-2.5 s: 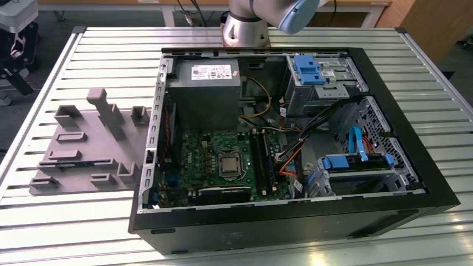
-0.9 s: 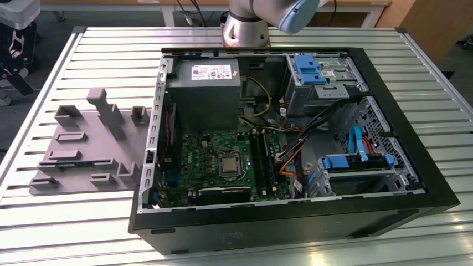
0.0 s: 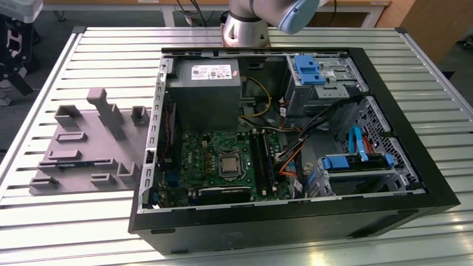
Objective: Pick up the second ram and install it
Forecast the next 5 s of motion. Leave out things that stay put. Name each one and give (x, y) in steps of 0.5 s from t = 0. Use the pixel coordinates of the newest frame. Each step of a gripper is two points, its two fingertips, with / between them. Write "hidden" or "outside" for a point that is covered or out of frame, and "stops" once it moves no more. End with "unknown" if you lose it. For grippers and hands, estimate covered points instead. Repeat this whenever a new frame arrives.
gripper: (27, 95)/(27, 95) (27, 95)/(26, 96) (26, 96)/(26, 96) (26, 96)/(25, 97) (26, 97)/(25, 97) (25, 98)/(25, 98) (25, 98)/(25, 98) (30, 94)/(23, 105) (32, 94)/(22, 110) (33, 99)/(24, 114) (34, 100)/(25, 116)

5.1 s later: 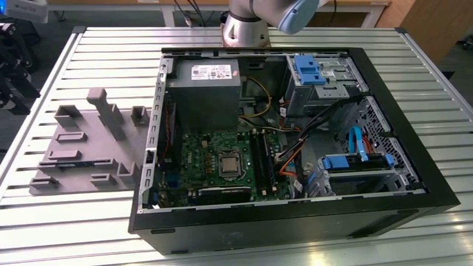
gripper: (34, 100)/(25, 116) (34, 100)/(25, 116) (35, 101)/(26, 117) (37, 104)/(29, 120) (40, 108)/(32, 123) (43, 112)/(35, 127) (45, 113)/(37, 129) (45, 114)/(37, 130) (47, 118)/(39, 134) (50, 122)/(42, 137) (53, 125)/(45, 140)

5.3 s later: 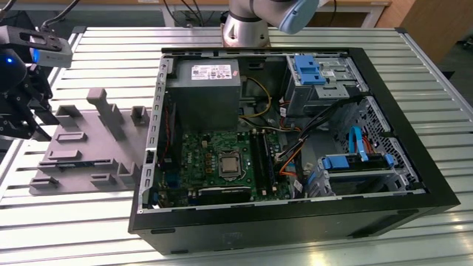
gripper: (54, 127)/(47, 142) (55, 128)/(47, 143) (56, 131)/(49, 147) (60, 138)/(53, 154) (62, 142)/(55, 157) (63, 142)/(56, 157) (63, 143)/(56, 158) (64, 144)/(57, 159) (66, 146)/(59, 161) stops

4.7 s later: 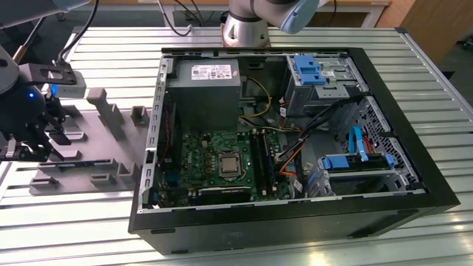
gripper: (66, 147)/(60, 162) (67, 148)/(61, 163) (69, 151)/(63, 166) (70, 154)/(65, 169) (71, 156)/(65, 171) (72, 157)/(66, 172) (73, 161)/(69, 172) stops

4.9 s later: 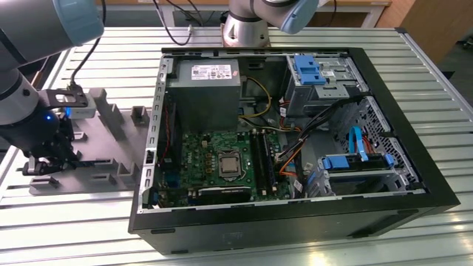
RAM stick: (77, 164) (77, 164) (77, 164) (77, 164) (77, 164) (77, 164) (74, 162) (71, 159) (68, 156) stops
gripper: (75, 163)/(72, 170) (75, 165)/(73, 169) (74, 166)/(74, 168) (74, 166)/(74, 168) (74, 166)/(74, 168) (74, 166)/(74, 168) (72, 164)/(72, 166) (69, 161)/(68, 162) (66, 158)/(65, 160) stops

